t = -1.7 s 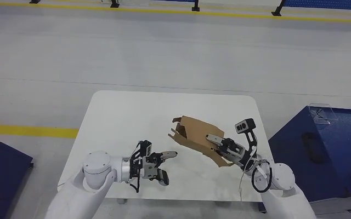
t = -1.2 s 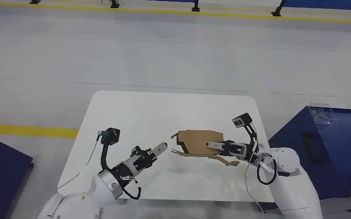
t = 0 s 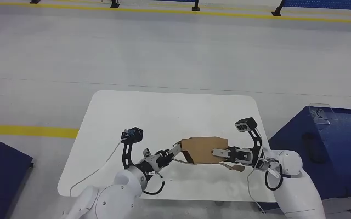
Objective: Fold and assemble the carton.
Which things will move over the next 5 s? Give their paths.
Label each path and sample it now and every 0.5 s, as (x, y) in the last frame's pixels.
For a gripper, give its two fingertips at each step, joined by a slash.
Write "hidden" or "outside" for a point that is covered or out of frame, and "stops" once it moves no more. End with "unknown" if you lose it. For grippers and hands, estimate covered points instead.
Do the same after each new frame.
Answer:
brown cardboard carton: (204, 151) (202, 155) (204, 154) (207, 151) (210, 149) (213, 147) (215, 138) (216, 133) (212, 143) (211, 143) (213, 136)
robot's left gripper: (153, 154)/(182, 146) (158, 156)/(187, 151) (161, 157)/(191, 153) (156, 157)/(183, 150) (161, 157)/(188, 152) (159, 155)/(186, 148) (157, 154)/(182, 145) (160, 154)/(184, 149) (169, 156)/(197, 149) (171, 154)/(199, 147) (166, 154)/(194, 145)
robot's right gripper: (211, 152)/(211, 152) (207, 157)/(206, 157) (207, 156)/(207, 156) (223, 144)/(223, 144) (223, 142)/(222, 142) (224, 142)/(224, 142) (227, 138)/(227, 138) (227, 125)/(227, 125) (222, 138)/(221, 138) (214, 143)/(214, 144) (215, 142)/(215, 142)

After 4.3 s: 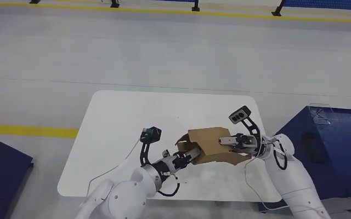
brown cardboard carton: (211, 146) (212, 139) (214, 132) (214, 130) (210, 134) (204, 143) (202, 150) (201, 154) (200, 147) (197, 151) (196, 151)
robot's left gripper: (172, 155)/(201, 149) (166, 154)/(194, 145) (164, 147)/(183, 137) (161, 146)/(171, 135) (159, 147)/(168, 134) (156, 153)/(170, 140) (161, 157)/(177, 147) (165, 160)/(185, 151) (163, 154)/(181, 145) (162, 151)/(183, 143) (161, 152)/(184, 143)
robot's right gripper: (219, 141)/(218, 141) (215, 142)/(215, 143) (228, 125)/(227, 125) (229, 123)/(228, 124) (226, 124)/(225, 124) (217, 137)/(216, 137) (212, 144)/(212, 144) (212, 149)/(211, 149) (210, 142)/(210, 143) (205, 147)/(205, 147) (204, 147)/(204, 148)

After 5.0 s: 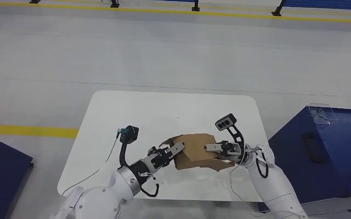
brown cardboard carton: (196, 151) (198, 149) (199, 149) (199, 152) (201, 153) (201, 154) (201, 156) (201, 158) (203, 152) (200, 141) (192, 145)
robot's left gripper: (161, 152)/(184, 143) (166, 155)/(189, 147) (153, 140)/(169, 131) (145, 141)/(164, 133) (157, 151)/(178, 143) (159, 153)/(180, 145) (163, 156)/(185, 150) (165, 157)/(189, 151) (143, 144)/(160, 133) stops
robot's right gripper: (204, 147)/(204, 148) (204, 151)/(203, 151) (215, 134)/(215, 134) (207, 139)/(207, 139) (205, 142)/(204, 142) (204, 142)/(204, 143) (204, 145)/(204, 145) (204, 147)/(204, 148) (208, 141)/(208, 141) (196, 127)/(196, 127) (195, 137)/(195, 138)

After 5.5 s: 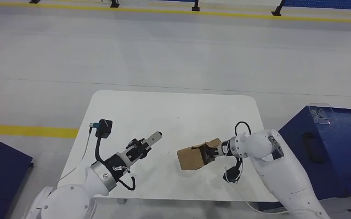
brown cardboard carton: (195, 155) (183, 152) (183, 153) stops
robot's left gripper: (143, 144)/(160, 133) (143, 144)/(160, 133) (143, 144)/(160, 133) (143, 144)/(160, 133) (147, 155)/(166, 142) (145, 166)/(173, 154) (152, 167)/(180, 156) (154, 166)/(181, 155) (155, 168)/(182, 155) (159, 168)/(186, 155) (143, 152)/(167, 134)
robot's right gripper: (201, 153)/(201, 153) (198, 142)/(194, 146) (203, 126)/(203, 126) (206, 129)/(206, 136) (209, 118)/(210, 146) (201, 135)/(220, 148) (194, 148)/(215, 156) (189, 153)/(212, 160) (186, 156)/(210, 160) (188, 151)/(212, 157) (196, 151)/(215, 158)

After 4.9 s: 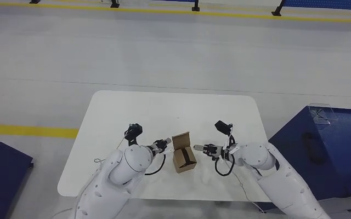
brown cardboard carton: (184, 154) (185, 155) (186, 157) (187, 157) (189, 157) (190, 157) (190, 157) (190, 158) stops
robot's left gripper: (147, 156)/(172, 138) (145, 147)/(169, 130) (152, 151)/(177, 136) (156, 161)/(183, 147) (160, 164)/(188, 152) (160, 163)/(187, 150) (163, 163)/(191, 151) (166, 165)/(194, 154) (166, 166)/(194, 155) (167, 167)/(195, 156) (164, 165)/(192, 154)
robot's right gripper: (193, 147)/(213, 155) (199, 173)/(221, 171) (194, 170)/(218, 169) (196, 162)/(220, 163) (198, 159)/(222, 161) (202, 155)/(224, 159) (200, 156)/(223, 161) (199, 155)/(221, 160) (200, 153)/(220, 159) (196, 155)/(217, 160) (196, 156)/(217, 160)

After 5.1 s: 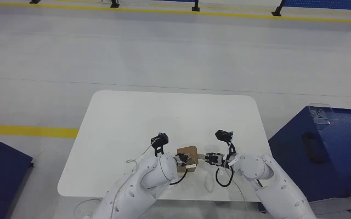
brown cardboard carton: (188, 159) (186, 159) (186, 159) (186, 159) (186, 159) (184, 160) (182, 160) stops
robot's right gripper: (196, 156)/(217, 160) (200, 151)/(220, 157) (197, 155)/(217, 160) (197, 151)/(218, 158) (194, 155)/(215, 160) (192, 157)/(213, 161) (189, 157)/(211, 161) (190, 157)/(211, 161) (189, 156)/(210, 161) (187, 158)/(210, 161) (191, 151)/(212, 157)

